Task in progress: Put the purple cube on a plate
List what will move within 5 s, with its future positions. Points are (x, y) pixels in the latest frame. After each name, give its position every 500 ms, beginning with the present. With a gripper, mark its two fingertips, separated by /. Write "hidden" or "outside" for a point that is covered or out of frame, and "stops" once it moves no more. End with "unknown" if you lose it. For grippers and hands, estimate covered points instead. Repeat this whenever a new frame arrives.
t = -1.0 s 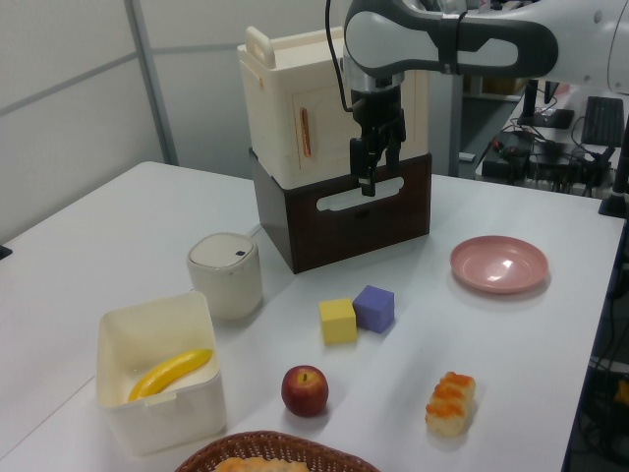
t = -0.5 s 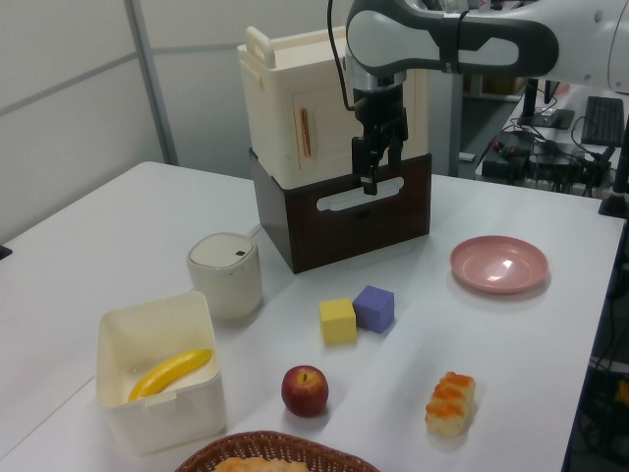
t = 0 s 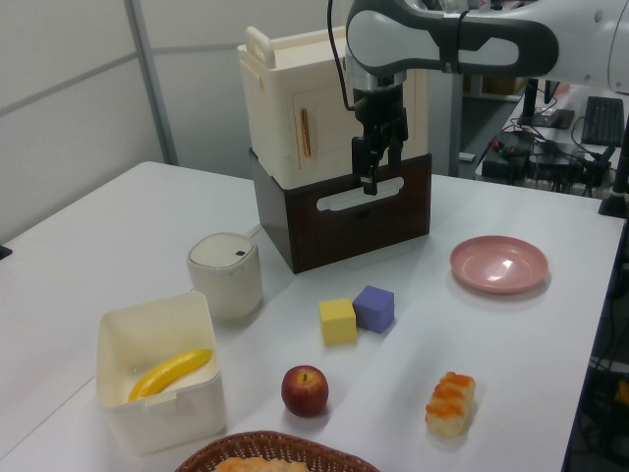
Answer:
purple cube: (374, 309) (374, 309) (374, 309) (374, 309) (374, 309) (374, 309) (374, 309) (374, 309) (374, 307) (376, 301) (380, 295)
gripper: (395, 170)/(372, 193) (395, 170)/(372, 193) (397, 169)/(374, 191) (398, 168)/(374, 191) (397, 169)/(374, 191) (395, 183)/(373, 206) (396, 237)/(376, 260) (383, 278)/(365, 304) (387, 290)/(371, 317) (389, 287)/(372, 314) (393, 293)/(382, 311)

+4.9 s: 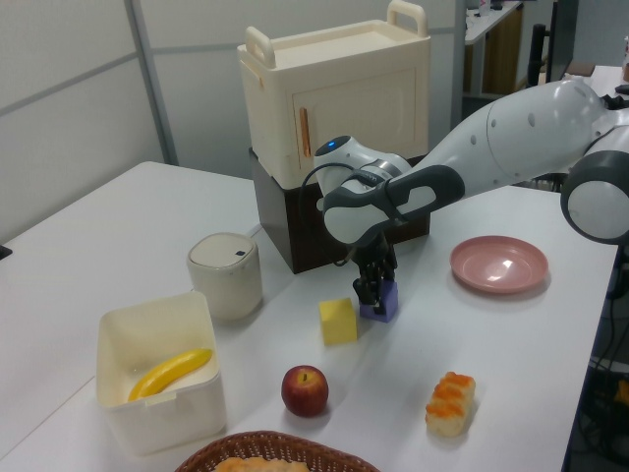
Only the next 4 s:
purple cube: (378, 300) (387, 277) (405, 254) (444, 236) (479, 238) (484, 257) (483, 265) stops
gripper: (393, 292)/(381, 313) (388, 278)/(378, 295) (422, 242)/(411, 258) (457, 231)/(448, 246) (498, 231)/(489, 245) (499, 248)/(490, 263) (496, 234)/(482, 257) (457, 209)/(441, 232) (404, 193)/(388, 216)

